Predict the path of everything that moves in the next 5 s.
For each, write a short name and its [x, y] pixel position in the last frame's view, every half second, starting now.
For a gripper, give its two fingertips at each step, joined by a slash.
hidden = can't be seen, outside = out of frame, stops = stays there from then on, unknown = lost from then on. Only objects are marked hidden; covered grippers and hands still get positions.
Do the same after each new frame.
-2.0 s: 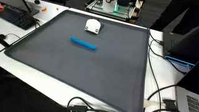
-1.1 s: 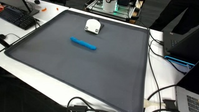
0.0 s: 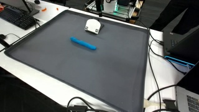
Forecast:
white dough cutter: [93, 26] [93, 26] [93, 26] [93, 26] [93, 26] [93, 26] [92, 26] [92, 26] [90, 25] [90, 21] [92, 18]
gripper: [102, 11]/[101, 17] [99, 17]/[93, 21] [97, 17]/[91, 22] [98, 18]/[92, 23] [98, 20]/[93, 25] [97, 21]/[93, 25] [94, 24]/[93, 25] [93, 24]/[92, 25] [91, 23]/[91, 24] [89, 19]/[89, 19] [93, 16]/[93, 17]

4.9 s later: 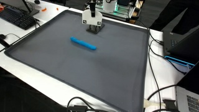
white dough cutter: [92, 18] [92, 21] [91, 27] [91, 27] [92, 28] [94, 31] [92, 36] [90, 41] [90, 44] [90, 45] [90, 46]
gripper: [93, 16]/[93, 17] [92, 19]/[93, 20] [92, 24]/[93, 25] [92, 24]/[93, 25] [93, 25]/[94, 25] [94, 27]/[95, 28] [92, 32]/[93, 32] [90, 37]/[91, 38] [90, 40]/[91, 40] [90, 41]/[91, 42] [90, 42]/[91, 42]

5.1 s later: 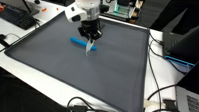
white dough cutter: [90, 46] [90, 46] [91, 45] [92, 44] [90, 42] [87, 40] [84, 39] [85, 41] [84, 43] stops
gripper: [90, 42]/[91, 42] [90, 42]/[91, 42] [91, 40]/[92, 41] [92, 40]/[93, 40] [93, 39]/[94, 39] [87, 35]/[88, 36] [84, 35]/[85, 35] [84, 36]/[86, 37] [84, 38]/[85, 39] stops

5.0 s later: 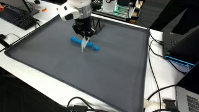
white dough cutter: [85, 43] [87, 42] [87, 41] [87, 40] [83, 38] [80, 36] [78, 35] [76, 35] [76, 36] [77, 39] [78, 40]
gripper: [85, 39]/[86, 39] [87, 38]/[89, 39] [87, 38]/[89, 38] [87, 37]/[88, 37] [83, 34]/[84, 34] [79, 32]/[80, 32] [78, 31]/[79, 31] [76, 30]/[77, 31] [76, 32]/[77, 33] [77, 35]/[78, 36] [77, 36]/[79, 37]

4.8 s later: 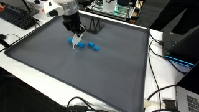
white dough cutter: [77, 40] [78, 40] [78, 41] [79, 40] [80, 40] [80, 40] [79, 40] [74, 37] [71, 37] [72, 38] [72, 38]
gripper: [77, 36]/[78, 36] [78, 37]/[79, 37] [78, 37]/[79, 37] [79, 36]/[81, 36] [81, 36]/[82, 36] [81, 36]/[82, 36] [79, 36]/[80, 36] [73, 34]/[74, 34] [70, 33]/[72, 33] [71, 34]/[73, 35] [72, 35]/[73, 35]

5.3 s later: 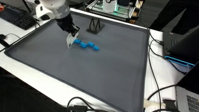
white dough cutter: [72, 39] [73, 39] [75, 37] [75, 37] [75, 37] [75, 35] [75, 34] [76, 27] [81, 22] [86, 22] [89, 22]
gripper: [72, 35]/[73, 36] [73, 35]/[74, 35] [75, 33]/[76, 34] [76, 34]/[77, 34] [75, 33]/[76, 34] [75, 32]/[76, 32] [75, 31]/[76, 31] [75, 23]/[76, 24] [83, 19]/[83, 19] [87, 19]/[87, 20] [90, 20]/[90, 21]

